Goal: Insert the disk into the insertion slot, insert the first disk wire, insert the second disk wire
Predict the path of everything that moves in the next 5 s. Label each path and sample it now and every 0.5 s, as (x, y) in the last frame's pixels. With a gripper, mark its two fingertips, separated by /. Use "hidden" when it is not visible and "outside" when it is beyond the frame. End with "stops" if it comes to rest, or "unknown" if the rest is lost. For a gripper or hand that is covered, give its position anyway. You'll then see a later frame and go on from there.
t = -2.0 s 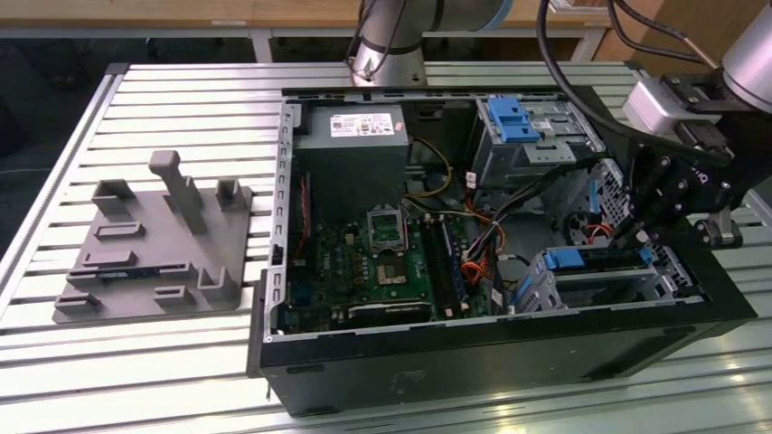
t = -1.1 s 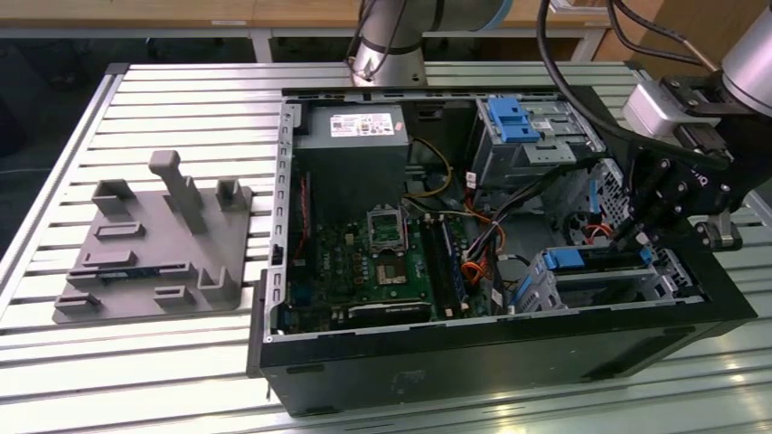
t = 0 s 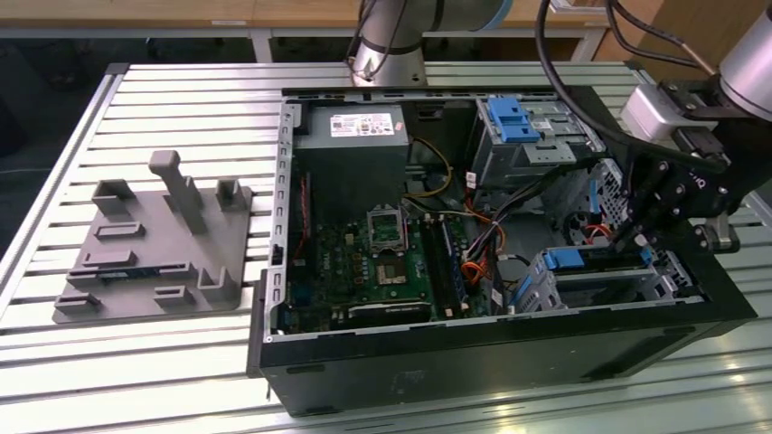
gripper: (620, 245)/(623, 250) (619, 246)/(622, 251) (618, 247)/(621, 253) (617, 249)/(620, 255) (620, 239)/(628, 253) (631, 224)/(642, 241) (644, 209)/(655, 227) stops

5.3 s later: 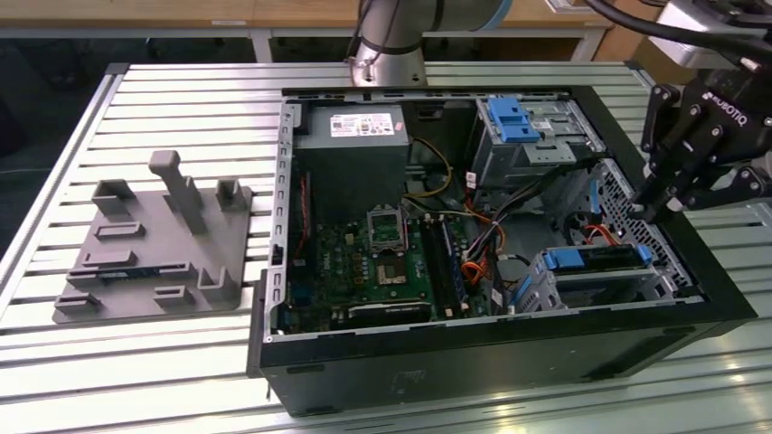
gripper: (641, 204)/(653, 221) (637, 199)/(649, 214) (625, 184)/(636, 197) (617, 176)/(628, 189) (619, 177)/(631, 188) (609, 168)/(620, 178) (613, 173)/(625, 181) (613, 175)/(626, 183) (601, 175)/(613, 182) (590, 178)/(601, 185) (586, 183)/(598, 190)

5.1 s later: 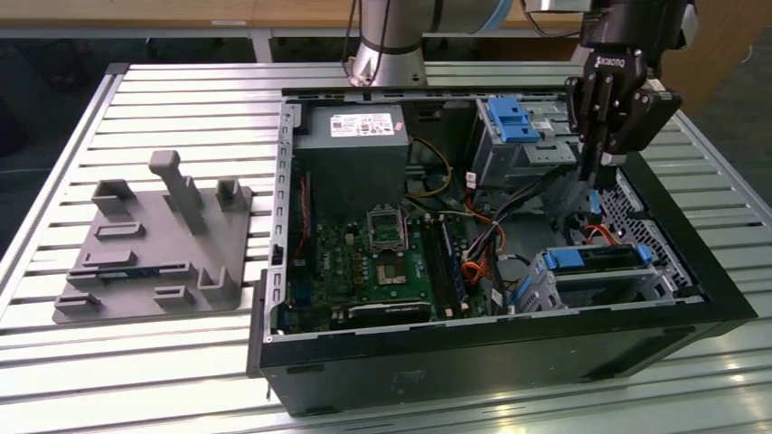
gripper: (585, 184)/(597, 190) (586, 190)/(598, 196) (585, 195)/(596, 202) (586, 202)/(597, 208) (585, 206)/(597, 213) (584, 209)/(596, 216) stops

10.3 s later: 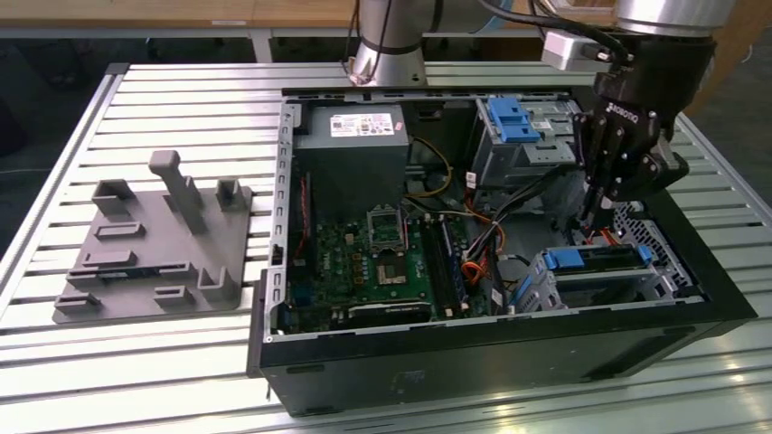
gripper: (589, 221)/(595, 226) (586, 218)/(591, 223) (579, 210)/(584, 216) (578, 206)/(582, 212) (581, 207)/(585, 214) (585, 212)/(589, 219) (588, 218)/(593, 225) (590, 220)/(594, 227) (591, 222)/(595, 229) (592, 225)/(597, 232) (593, 228)/(595, 231)

